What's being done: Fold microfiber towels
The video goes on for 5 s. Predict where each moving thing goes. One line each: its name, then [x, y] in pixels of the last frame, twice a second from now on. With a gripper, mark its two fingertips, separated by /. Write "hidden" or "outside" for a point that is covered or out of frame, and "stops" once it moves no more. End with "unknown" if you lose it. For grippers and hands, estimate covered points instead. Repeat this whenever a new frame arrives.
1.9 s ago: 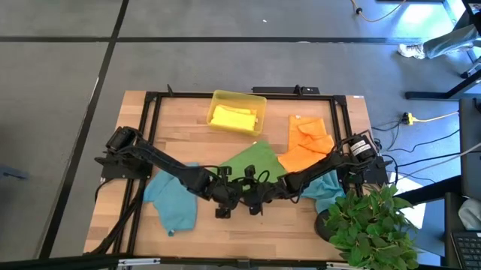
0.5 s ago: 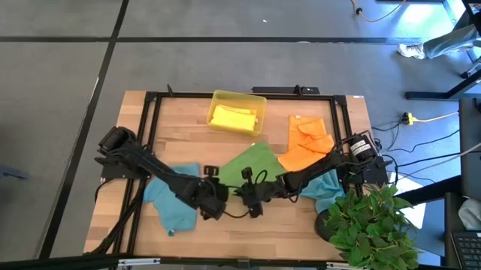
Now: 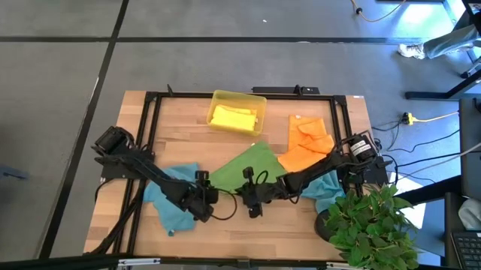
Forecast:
green microfiber towel: [249, 171] [249, 170] [249, 170] [248, 169] [245, 164] [242, 160] [244, 166] [246, 172] [249, 182] stops
robot's left gripper: [213, 187]/[213, 196] [213, 178]/[213, 188] [214, 177]/[214, 186] [214, 181]/[214, 181] [213, 163]/[213, 163] [210, 129]/[210, 129] [212, 121]/[212, 121] [220, 188]/[220, 188] [221, 203]/[221, 203] [238, 199]/[238, 203] [244, 191]/[242, 200]
robot's right gripper: [232, 192]/[232, 192] [232, 189]/[232, 189] [232, 184]/[232, 184] [232, 184]/[232, 184] [239, 170]/[239, 169] [250, 126]/[250, 126] [251, 129]/[251, 129] [264, 184]/[264, 184] [265, 191]/[265, 191] stops

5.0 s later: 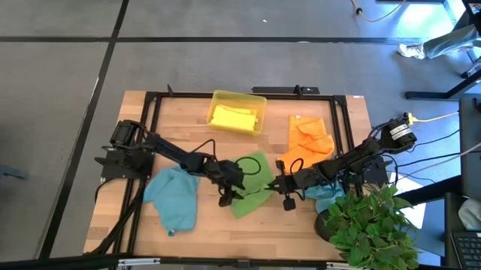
green microfiber towel: [248, 184] [248, 184] [247, 183] [247, 183] [247, 183] [247, 183] [247, 179] [247, 175] [247, 173] stops
robot's left gripper: [244, 191]/[242, 200] [244, 192]/[243, 200] [241, 204]/[239, 212] [241, 201]/[240, 210] [240, 204]/[240, 208] [238, 205]/[238, 205] [232, 185]/[232, 185] [226, 170]/[226, 170] [224, 170]/[224, 170] [223, 166]/[224, 169] [225, 163]/[226, 167]
robot's right gripper: [263, 189]/[263, 189] [263, 189]/[263, 189] [263, 187]/[262, 187] [262, 186]/[262, 186] [262, 186]/[262, 186] [263, 185]/[263, 185] [262, 170]/[262, 170] [258, 157]/[258, 157] [253, 156]/[253, 156] [255, 152]/[256, 151] [254, 154]/[257, 146]

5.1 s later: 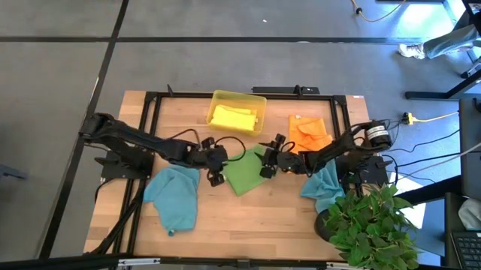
robot's left gripper: [226, 161]/[227, 165] [232, 185]/[231, 189] [228, 165]/[228, 165] [229, 156]/[229, 156] [234, 147]/[234, 147] [233, 147]/[233, 147] [233, 147]/[233, 148] [233, 153]/[233, 153] [232, 164]/[230, 169] [230, 170]/[228, 177] [235, 176]/[233, 184]
robot's right gripper: [255, 153]/[258, 144] [264, 159]/[266, 152] [272, 163]/[272, 159] [257, 175]/[257, 167] [247, 190]/[243, 177] [243, 197]/[239, 185] [242, 192]/[239, 182] [242, 186]/[241, 185] [242, 186]/[242, 185] [246, 177]/[246, 177] [246, 176]/[245, 176]

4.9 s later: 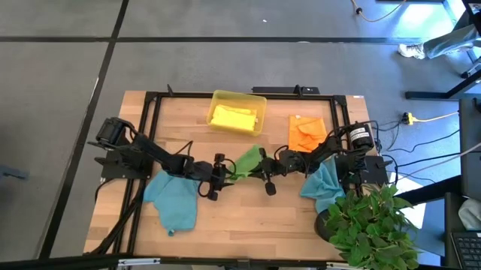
green microfiber towel: [248, 164] [248, 164] [248, 164] [248, 164] [249, 164] [253, 167] [255, 167] [255, 169] [249, 174] [243, 179] [241, 183]
robot's left gripper: [235, 176]/[234, 184] [232, 172]/[231, 183] [231, 171]/[230, 182] [230, 168]/[229, 177] [229, 171]/[229, 171] [233, 168]/[233, 168] [234, 167]/[234, 167] [234, 168]/[234, 168] [230, 167]/[230, 167] [221, 184]/[221, 184] [219, 207]/[219, 207]
robot's right gripper: [246, 176]/[246, 176] [245, 176]/[245, 176] [245, 176]/[245, 176] [245, 177]/[245, 177] [246, 178]/[246, 176] [249, 188]/[247, 177] [245, 190]/[244, 177] [244, 188]/[244, 177] [246, 181]/[246, 180] [247, 186]/[247, 185] [251, 202]/[251, 202]

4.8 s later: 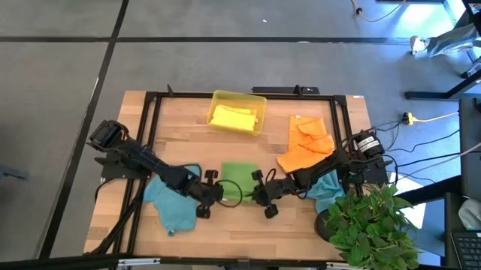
green microfiber towel: [240, 182] [244, 183] [249, 185] [250, 185] [251, 187] [252, 190] [253, 188] [252, 185] [251, 183] stops
robot's left gripper: [218, 200]/[218, 200] [220, 205]/[220, 205] [228, 196]/[228, 196] [234, 178]/[233, 182] [238, 172]/[237, 177] [238, 183]/[236, 188] [238, 173]/[237, 178] [238, 167]/[237, 172] [236, 176]/[234, 181] [233, 181]/[230, 187] [235, 179]/[229, 190]
robot's right gripper: [249, 200]/[249, 200] [260, 194]/[260, 193] [262, 193]/[261, 193] [261, 192]/[261, 192] [260, 192]/[260, 192] [265, 200]/[265, 199] [268, 207]/[267, 204] [269, 211]/[266, 206] [266, 207]/[263, 202] stops

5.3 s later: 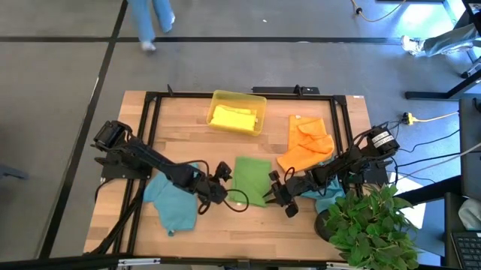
robot's left gripper: [231, 178]/[224, 187] [233, 188]/[224, 195] [237, 189]/[229, 194] [240, 190]/[232, 196] [241, 191]/[234, 197] [242, 191]/[235, 197] [242, 193]/[236, 199] [241, 194]/[238, 197] [241, 195]/[241, 195] [240, 199]/[240, 199] [238, 194]/[238, 194]
robot's right gripper: [266, 203]/[264, 198] [265, 205]/[259, 193] [265, 205]/[260, 193] [262, 202]/[258, 191] [279, 196]/[276, 186] [277, 205]/[272, 194] [271, 202]/[265, 193] [268, 197]/[266, 194] [266, 193]/[266, 193] [263, 192]/[263, 192] [264, 185]/[264, 184]

